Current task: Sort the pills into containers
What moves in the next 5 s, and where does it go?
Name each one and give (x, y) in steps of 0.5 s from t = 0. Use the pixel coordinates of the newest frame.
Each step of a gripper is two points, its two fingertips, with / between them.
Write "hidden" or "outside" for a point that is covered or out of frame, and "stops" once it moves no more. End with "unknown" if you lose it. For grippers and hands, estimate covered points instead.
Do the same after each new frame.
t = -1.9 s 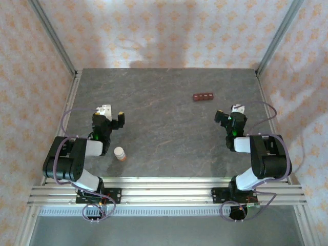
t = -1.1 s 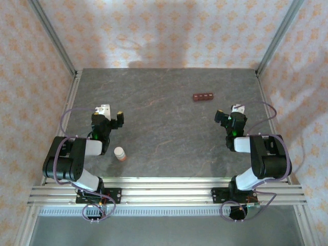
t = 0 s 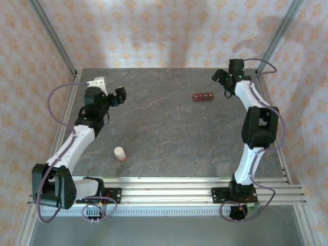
dark red pill organizer: (203, 97) (203, 97) (203, 97) (194, 101) (184, 107) (182, 109) stops
robot's left gripper: (102, 91)/(121, 88) (127, 89)/(145, 88) (129, 92)/(147, 92) (130, 93)/(148, 92) (131, 97)/(149, 96) (129, 101)/(147, 100) (127, 103)/(144, 101) (127, 103)/(144, 101) (128, 104)/(145, 101) (128, 104)/(145, 101) (132, 106)/(148, 101)
robot's right gripper: (217, 78)/(230, 87) (209, 83)/(218, 90) (209, 90)/(215, 95) (200, 97)/(205, 99) (187, 109)/(194, 113) (181, 106)/(192, 109) (177, 109)/(189, 112) (177, 109)/(187, 112) (177, 110)/(186, 112) (179, 112)/(185, 113) (179, 115)/(185, 115)

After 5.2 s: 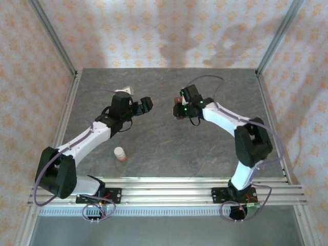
dark red pill organizer: (179, 108) (174, 108) (174, 108) (174, 108) (175, 109) (174, 109) (175, 115) (176, 126) (174, 131) (176, 132) (179, 131)
robot's left gripper: (134, 106)/(149, 101) (149, 99)/(159, 93) (165, 102)/(174, 96) (168, 98)/(177, 91) (170, 98)/(179, 91) (173, 99)/(183, 93) (160, 98)/(174, 94) (140, 103)/(156, 98) stops
robot's right gripper: (176, 112)/(182, 112) (172, 112)/(177, 112) (171, 112)/(176, 111) (171, 112)/(175, 112) (171, 114)/(176, 113) (171, 115)/(175, 114) (172, 120)/(177, 120) (173, 130)/(179, 129) (172, 136)/(178, 134) (173, 137)/(182, 133) (183, 137)/(193, 134)

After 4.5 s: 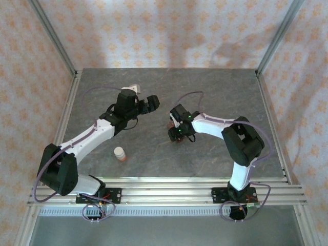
dark red pill organizer: (176, 132) (179, 131) (182, 131) (185, 130) (186, 128) (188, 127) (188, 127) (187, 127) (181, 127) (176, 128) (176, 128)
robot's left gripper: (141, 104)/(156, 100) (141, 104)/(157, 100) (142, 104)/(157, 100) (142, 105)/(157, 100) (143, 105)/(158, 101) (143, 105)/(158, 101) (142, 106)/(158, 103) (142, 106)/(158, 102) (143, 106)/(158, 102) (143, 107)/(158, 104) (144, 113)/(161, 114)
robot's right gripper: (173, 137)/(182, 133) (183, 137)/(193, 134) (183, 135)/(195, 132) (184, 138)/(197, 135) (194, 134)/(207, 132) (193, 128)/(207, 128) (194, 120)/(203, 124) (191, 121)/(198, 125) (185, 122)/(191, 126) (180, 123)/(189, 127) (183, 125)/(194, 128)

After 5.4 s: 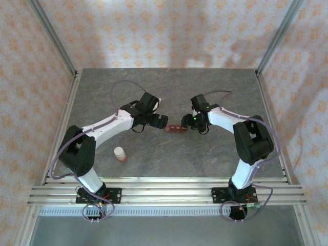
robot's left gripper: (147, 116)/(164, 121) (149, 120)/(165, 128) (150, 123)/(165, 132) (153, 120)/(168, 129) (152, 117)/(166, 126) (151, 113)/(166, 121) (151, 114)/(165, 122) (151, 106)/(167, 113) (132, 103)/(150, 106) (109, 102)/(126, 98) (93, 106)/(107, 96)
robot's right gripper: (184, 126)/(194, 128) (184, 127)/(194, 129) (184, 127)/(194, 129) (184, 127)/(194, 129) (184, 127)/(194, 129) (184, 127)/(193, 129) (184, 127)/(193, 129) (185, 126)/(195, 127) (183, 122)/(193, 123) (148, 124)/(158, 121) (121, 148)/(131, 139)

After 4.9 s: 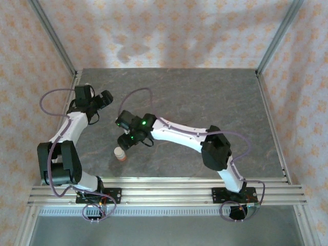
white and orange pill bottle: (120, 154) (120, 154) (120, 154) (125, 148) (149, 124) (175, 100) (180, 96) (177, 104) (176, 106) (174, 108) (175, 109)
robot's left gripper: (94, 105)/(108, 96) (93, 106)/(107, 96) (94, 107)/(107, 96) (96, 105)/(108, 95) (111, 103)/(124, 96) (138, 105)/(152, 105) (158, 110)/(170, 118) (166, 101)/(178, 113) (170, 102)/(179, 112) (174, 102)/(180, 109) (175, 104)/(180, 110)
robot's right gripper: (124, 144)/(135, 137) (115, 151)/(125, 142) (115, 156)/(125, 147) (119, 153)/(125, 148) (145, 124)/(152, 121) (175, 98)/(182, 97) (177, 92)/(183, 93) (176, 102)/(182, 103) (175, 103)/(181, 104) (172, 104)/(178, 105) (172, 104)/(178, 105)

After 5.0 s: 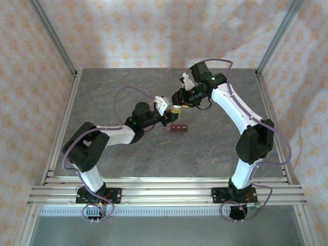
white and orange pill bottle: (175, 109) (174, 109) (175, 109) (175, 109) (175, 109) (175, 109) (174, 109) (172, 108) (170, 106) stops
robot's left gripper: (175, 104)/(180, 110) (175, 104)/(180, 110) (174, 105)/(179, 110) (173, 108)/(178, 114) (173, 108)/(178, 114) (174, 108)/(178, 113) (173, 107)/(178, 113) (172, 105)/(176, 110) (163, 99)/(168, 105) (165, 104)/(169, 110) (165, 103)/(170, 109)
robot's right gripper: (172, 104)/(178, 105) (171, 103)/(180, 105) (184, 96)/(194, 101) (180, 88)/(188, 96) (174, 95)/(183, 102) (174, 99)/(181, 104) (175, 101)/(179, 104) (171, 99)/(176, 100) (175, 94)/(183, 100) (168, 94)/(176, 101) (167, 96)/(173, 101)

